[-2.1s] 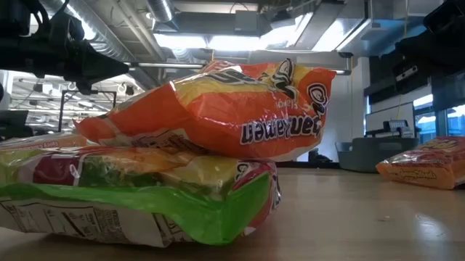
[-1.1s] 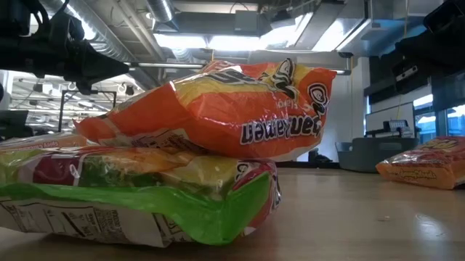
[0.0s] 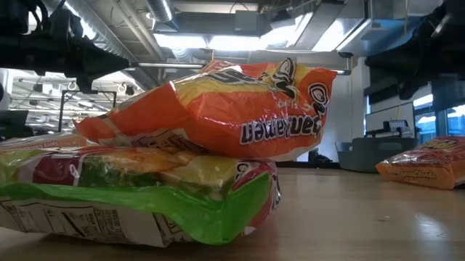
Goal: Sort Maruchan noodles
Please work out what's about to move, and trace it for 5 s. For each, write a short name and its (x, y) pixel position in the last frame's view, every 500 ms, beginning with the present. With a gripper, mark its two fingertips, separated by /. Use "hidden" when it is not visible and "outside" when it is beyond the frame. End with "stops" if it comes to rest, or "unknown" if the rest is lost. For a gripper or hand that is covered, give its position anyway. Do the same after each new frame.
robot's left gripper: (129, 63)/(129, 62) (129, 50)/(129, 49) (140, 56)/(140, 55) (151, 63)/(151, 62) (160, 79)/(160, 78) (167, 102)/(168, 101) (166, 136)/(166, 135) (195, 149)/(195, 149) (207, 158)/(207, 157) (212, 145)/(213, 145) (216, 90)/(216, 89)
robot's right gripper: (366, 57)/(366, 58) (362, 62)/(362, 63) (347, 74)/(347, 78) (315, 91)/(317, 103) (280, 132)/(284, 141) (260, 138)/(264, 148) (252, 150)/(256, 159) (248, 145)/(254, 158) (239, 138)/(244, 158) (233, 134)/(234, 144) (240, 102)/(241, 109)

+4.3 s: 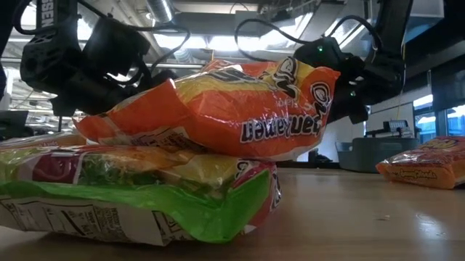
red ramen packet: hidden hidden hidden (259, 39) (263, 29) (256, 33) (251, 32) (247, 33) (242, 34) (238, 37) (235, 46)
robot's left gripper: (210, 152)/(210, 152) (215, 123)/(215, 123) (217, 55)/(218, 54) (224, 46)/(225, 40) (220, 78)/(225, 60) (225, 51)/(229, 34) (229, 49)/(230, 32) (230, 46)/(227, 28) (231, 50)/(230, 34) (234, 44)/(234, 30) (234, 38)/(233, 32)
robot's right gripper: (233, 130)/(234, 146) (235, 124)/(236, 132) (255, 60)/(256, 67) (266, 37)/(266, 44) (265, 29)/(265, 34) (256, 32)/(255, 38) (252, 33)/(251, 39) (251, 37)/(250, 43) (248, 39)/(247, 45) (239, 37)/(239, 43) (239, 38)/(238, 45)

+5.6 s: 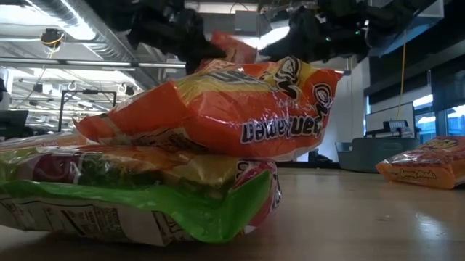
robot's left gripper: (223, 65)/(224, 59) (221, 83)/(221, 82) (229, 104)/(228, 105) (226, 120)/(225, 121) (226, 130)/(226, 130) (228, 137)/(226, 138) (231, 139)/(230, 140) (233, 137)/(233, 139) (232, 130)/(232, 133) (235, 105)/(236, 109) (243, 84)/(246, 80)
robot's right gripper: (260, 52)/(259, 64) (269, 87)/(269, 94) (271, 102)/(272, 110) (269, 109)/(272, 119) stops

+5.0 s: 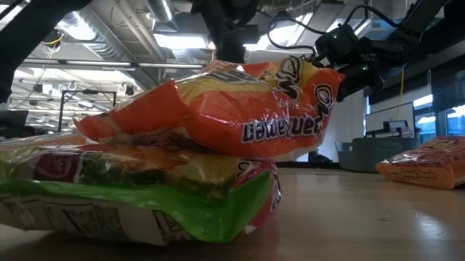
orange ramen packet: (433, 162) (433, 162) (433, 162) (433, 162) (433, 162) (388, 166) (342, 170) (316, 172) (319, 171) (320, 171) (318, 168)
robot's left gripper: (243, 84)/(246, 80) (232, 93)/(233, 89) (210, 98)/(209, 88) (207, 101)/(208, 89) (210, 115)/(213, 107) (214, 118)/(218, 109) (218, 114)/(224, 104) (255, 116)/(264, 107) (253, 171)/(263, 168) stops
robot's right gripper: (268, 109)/(272, 117) (273, 114)/(275, 126) (276, 104)/(278, 122) (364, 87)/(359, 115) (447, 107)/(445, 130) (382, 138)/(377, 154) (305, 132)/(301, 155) (373, 106)/(367, 138) (350, 140)/(362, 171) (323, 152)/(338, 183) (298, 144)/(308, 169)

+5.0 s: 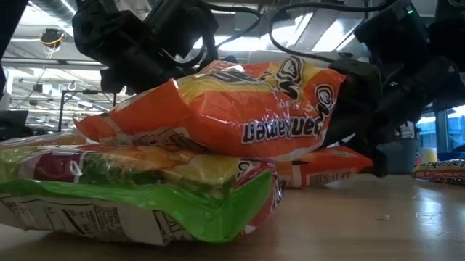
orange ramen packet: (318, 168) (309, 159) (306, 157) (304, 156) (298, 148) (277, 128) (243, 104) (229, 84) (225, 69) (221, 66) (220, 67)
robot's left gripper: (254, 169)/(265, 166) (246, 133)/(255, 126) (237, 80)/(242, 62) (238, 80)/(244, 63) (245, 94)/(252, 73) (248, 114)/(252, 90) (247, 109)/(249, 93) (243, 103)/(244, 89) (224, 70)/(224, 61) (218, 69)/(219, 63) (217, 70)/(219, 65)
robot's right gripper: (298, 144)/(308, 169) (291, 136)/(295, 150) (284, 130)/(286, 142) (281, 127)/(283, 139) (280, 124)/(280, 135) (261, 94)/(259, 103) (248, 91)/(248, 100) (271, 75)/(269, 89) (289, 54)/(286, 72) (261, 44)/(263, 59) (233, 44)/(233, 62)

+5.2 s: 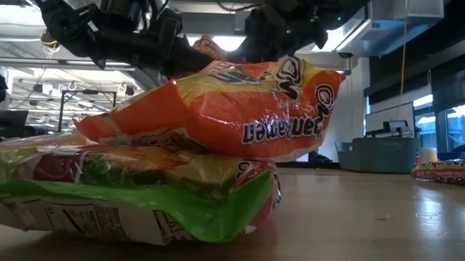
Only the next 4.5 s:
orange ramen packet: (220, 67) (221, 67) (224, 65) (227, 61) (235, 71) hidden hidden hidden hidden hidden
robot's left gripper: (217, 71)/(218, 65) (217, 71)/(218, 65) (212, 84)/(214, 77) (176, 93)/(175, 85) (176, 102)/(175, 95) stops
robot's right gripper: (226, 54)/(226, 72) (219, 64)/(219, 72) (219, 66)/(219, 72) (226, 55)/(226, 58) (231, 68)/(233, 70) (230, 113)/(231, 114) (234, 130)/(235, 130) (234, 137)/(236, 138) (235, 142)/(238, 140) (233, 127)/(236, 123)

